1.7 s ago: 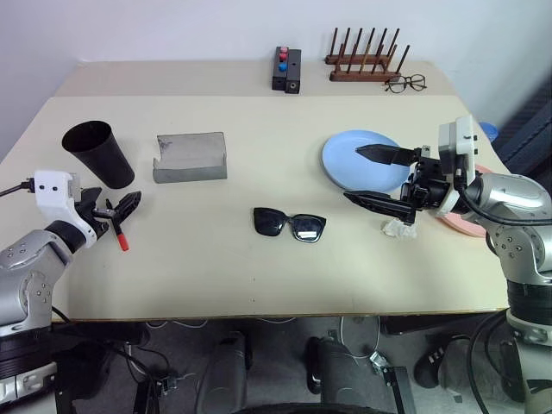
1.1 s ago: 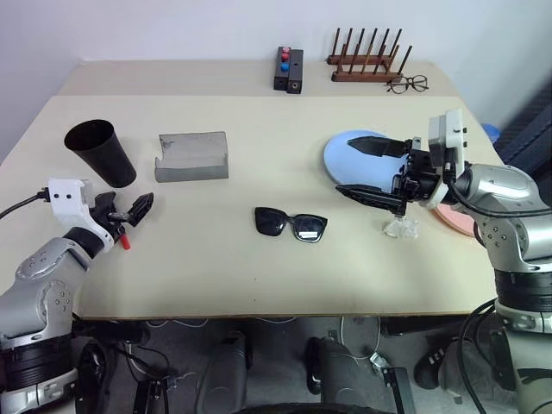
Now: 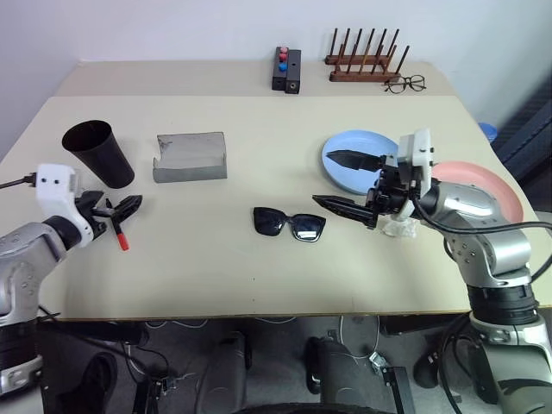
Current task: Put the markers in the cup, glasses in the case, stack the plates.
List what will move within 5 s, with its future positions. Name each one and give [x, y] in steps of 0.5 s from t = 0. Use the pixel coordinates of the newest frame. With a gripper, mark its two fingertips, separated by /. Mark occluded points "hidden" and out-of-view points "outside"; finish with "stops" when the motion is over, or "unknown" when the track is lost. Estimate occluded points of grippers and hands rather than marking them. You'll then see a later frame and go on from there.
black marker with red cap: [117, 224] [117, 224] [117, 224] [117, 224] [117, 224] [118, 223] [126, 219] [133, 223] [141, 226] [137, 238] [132, 253]
left gripper: [103, 191]/[142, 196] [95, 209]/[126, 201] [94, 226]/[121, 209] [104, 233]/[130, 217] [112, 233]/[140, 217] [114, 233]/[139, 220] [122, 228]/[132, 223] [128, 231]/[138, 228] [135, 237]/[144, 234] [131, 251]/[138, 247] [128, 255]/[136, 251]
right gripper: [326, 154]/[312, 197] [312, 155]/[300, 198] [304, 159]/[293, 202] [304, 166]/[293, 209] [304, 170]/[294, 214] [307, 179]/[296, 218] stops

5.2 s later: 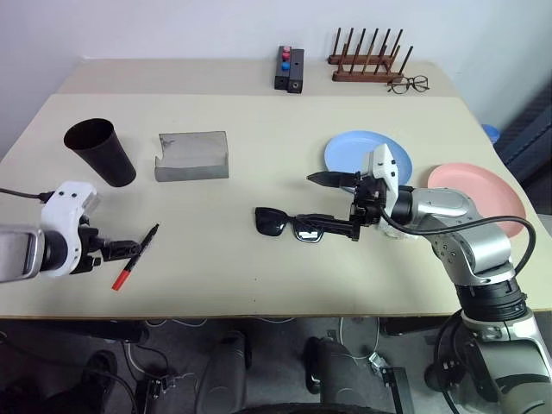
black marker with red cap: [135, 257] [133, 259] [133, 259] [140, 232] [142, 132] [83, 44] [84, 92] [84, 140] hidden hidden hidden
left gripper: [133, 253]/[141, 248] [139, 249]/[143, 245] [143, 246]/[147, 242] [149, 219]/[153, 215] [142, 117]/[146, 114] [63, 9]/[74, 9] [43, 44]/[74, 45] [24, 79]/[73, 82] outside [14, 207]/[47, 187] [38, 218]/[71, 201]
right gripper: [306, 178]/[296, 217] [306, 177]/[295, 216] [306, 176]/[294, 215] [306, 175]/[294, 215] [307, 151]/[295, 191] [308, 141]/[297, 182] [310, 142]/[298, 183] [312, 143]/[300, 184] [313, 145]/[300, 185] [309, 146]/[298, 188] [307, 147]/[296, 188]

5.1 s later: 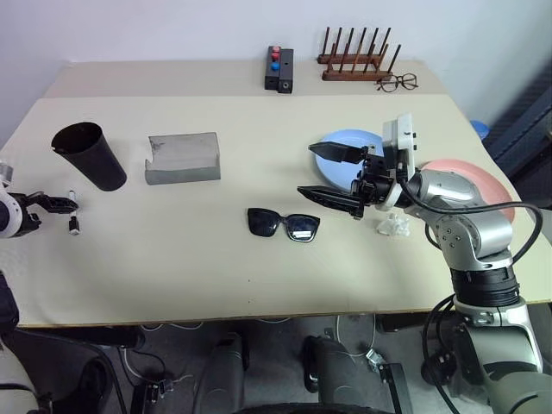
white marker with black cap: [74, 213] [74, 213] [77, 219] [41, 262] [41, 263] [42, 262] [45, 260] [38, 264] [20, 243] [1, 197] hidden
left gripper: [47, 222]/[78, 206] [73, 221]/[97, 210] [75, 232]/[82, 226] [52, 267]/[66, 263] [24, 260]/[61, 244] [22, 263]/[51, 243] [38, 258]/[52, 254] [38, 264]/[44, 262] [23, 245]/[27, 243] outside outside

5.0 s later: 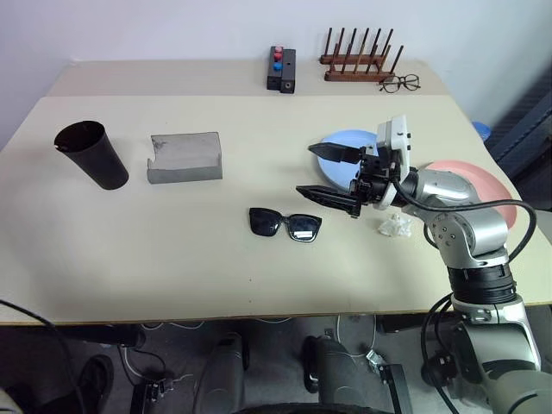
white marker with black cap: hidden [3, 83] [31, 86] [46, 95] hidden hidden [96, 152] [97, 151] [101, 150] stops
gray glasses case: [185, 159] [185, 159] [185, 159] [185, 159] [185, 159] [185, 159] [185, 161] [192, 166] [210, 174] [212, 192] [210, 198]
left gripper: outside [0, 74]/[4, 72] [30, 87]/[38, 85] [63, 97]/[76, 99] [104, 92]/[131, 104] [169, 128]/[195, 150] [193, 155]/[211, 175] [215, 172]/[223, 178] [228, 184]/[235, 192] [228, 205]/[232, 217] [234, 214]/[231, 233]
right gripper: [308, 148]/[295, 188] [317, 127]/[301, 166] [321, 122]/[303, 160] [322, 124]/[304, 161] [326, 127]/[307, 163] [333, 134]/[313, 168] [348, 144]/[325, 177] [347, 142]/[325, 175] [346, 140]/[324, 173] stops

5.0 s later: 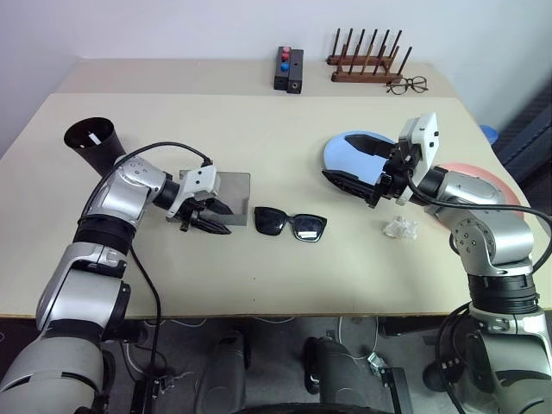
white marker with black cap: [103, 149] [103, 149] [103, 149] [107, 149] [116, 147] [112, 148] hidden hidden hidden hidden hidden
black sunglasses: [291, 224] [291, 224] [291, 224] [296, 227] [307, 223] [289, 179] [212, 190] [213, 200] [214, 210] [214, 216] [214, 216]
left gripper: [234, 214]/[231, 233] [258, 196]/[253, 228] [303, 204]/[292, 236] [301, 221]/[298, 235] [309, 217]/[306, 224] [290, 172]/[292, 180] [216, 183]/[216, 191] [218, 186]/[216, 202] [220, 188]/[216, 214] [221, 186]/[217, 215] [206, 171]/[207, 188]
right gripper: [344, 137]/[322, 172] [361, 153]/[340, 190] [405, 194]/[386, 232] [405, 185]/[381, 223] [401, 177]/[377, 214] [394, 173]/[370, 209] [387, 167]/[366, 205] [385, 169]/[364, 207] [383, 171]/[362, 209] [381, 171]/[359, 209] [373, 167]/[352, 205]

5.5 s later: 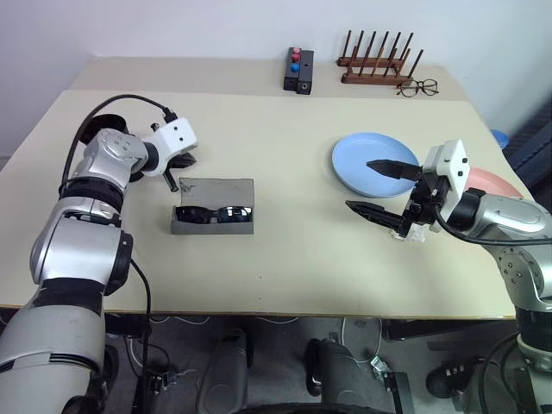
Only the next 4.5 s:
gray glasses case: [214, 207] [213, 210] [213, 216] [213, 220] [213, 223] [213, 223] [209, 225] stops
pink plate: [483, 205] [483, 205] [483, 205] [483, 205] [483, 205] [483, 205] [477, 202] [476, 200] [463, 174] [434, 134]
left gripper: [191, 156]/[197, 161] [199, 173]/[203, 178] [204, 187]/[207, 192] [207, 195]/[211, 200] [215, 194]/[218, 204] [245, 132]/[251, 167] [262, 141]/[268, 180] [268, 153]/[274, 191] [263, 149]/[274, 186] [254, 139]/[267, 175]
right gripper: [366, 163]/[345, 202] [367, 165]/[345, 203] [368, 165]/[346, 203] [368, 165]/[346, 203] [374, 169]/[352, 206] [419, 163]/[389, 195] [462, 194]/[431, 216] [458, 217]/[442, 228] [441, 189]/[435, 195] [420, 150]/[412, 156]

